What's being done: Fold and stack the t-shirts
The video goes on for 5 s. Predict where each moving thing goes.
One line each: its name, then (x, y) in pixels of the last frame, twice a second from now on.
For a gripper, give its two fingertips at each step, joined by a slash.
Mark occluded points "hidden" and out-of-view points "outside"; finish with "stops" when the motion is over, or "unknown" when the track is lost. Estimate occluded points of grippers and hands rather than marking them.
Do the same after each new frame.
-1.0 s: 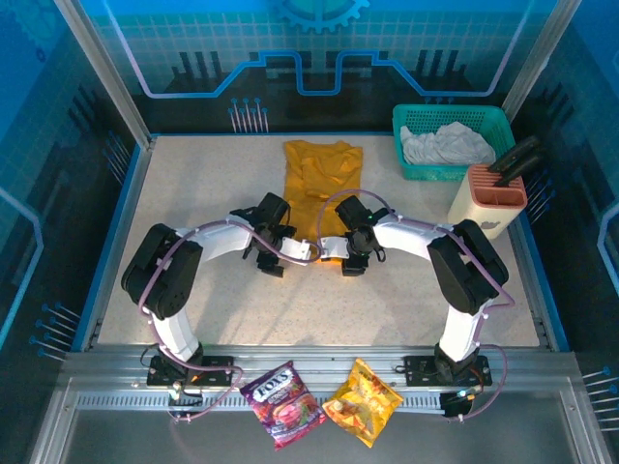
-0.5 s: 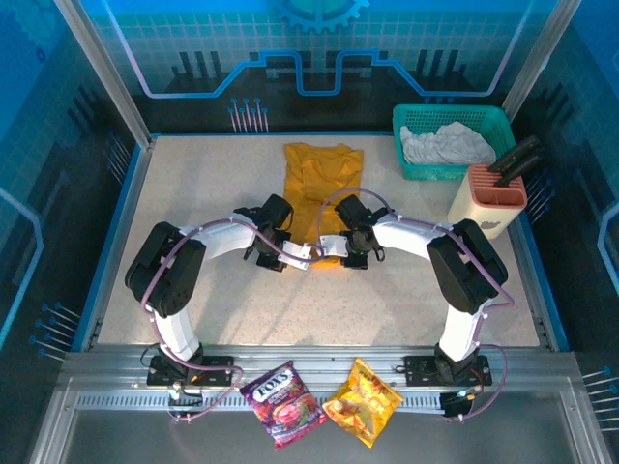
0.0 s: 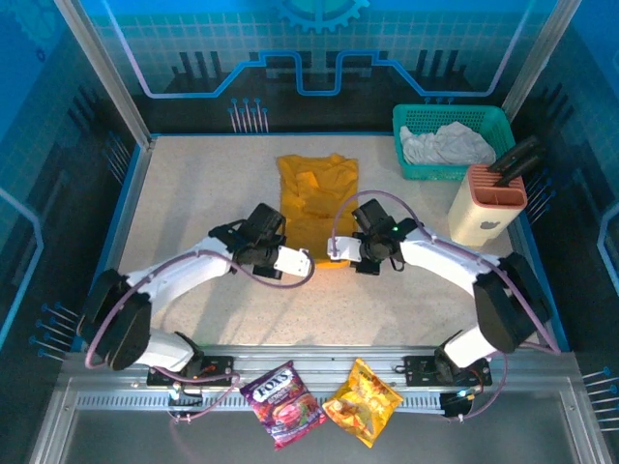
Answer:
orange t-shirt: (318, 212) (324, 234) (327, 242) (328, 238) (327, 232) (326, 227) (326, 227) (326, 227) (327, 226) (325, 198) (323, 171)
robot's left gripper: (288, 262)/(288, 262) (287, 281)/(287, 281) (294, 236)/(294, 236) (297, 215)/(297, 215) (299, 205)/(299, 205) (278, 165)/(295, 192) (208, 158)/(250, 165) (254, 228)/(278, 228) (277, 248)/(290, 248) (283, 233)/(294, 233) (281, 181)/(291, 180)
robot's right gripper: (352, 261)/(352, 260) (365, 277)/(365, 277) (366, 230)/(366, 230) (357, 218)/(357, 217) (354, 210)/(355, 209) (353, 187)/(369, 174) (381, 202)/(401, 199) (364, 248)/(382, 249) (360, 249)/(366, 250) (356, 230)/(356, 230) (353, 193)/(354, 193)

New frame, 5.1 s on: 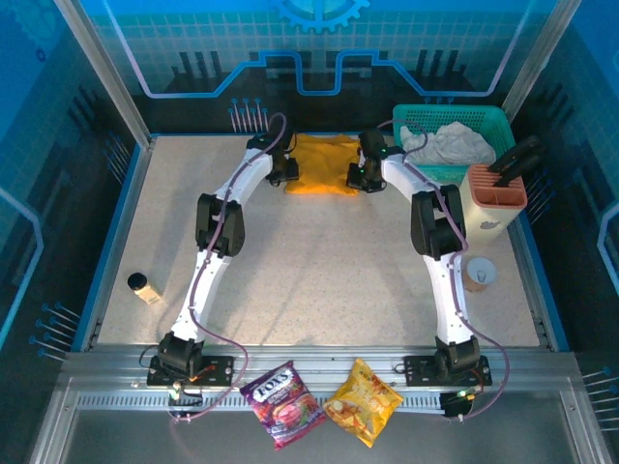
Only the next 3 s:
robot's left gripper: (281, 179)/(291, 178) (277, 170)/(289, 169) (239, 82)/(277, 82) (221, 184)/(256, 190) (196, 224)/(231, 225) (196, 211)/(229, 210) (199, 215)/(232, 215)
robot's right gripper: (353, 187)/(353, 187) (350, 183)/(358, 184) (361, 135)/(386, 134) (391, 210)/(425, 204) (399, 229)/(433, 223) (396, 215)/(429, 209) (400, 214)/(432, 209)

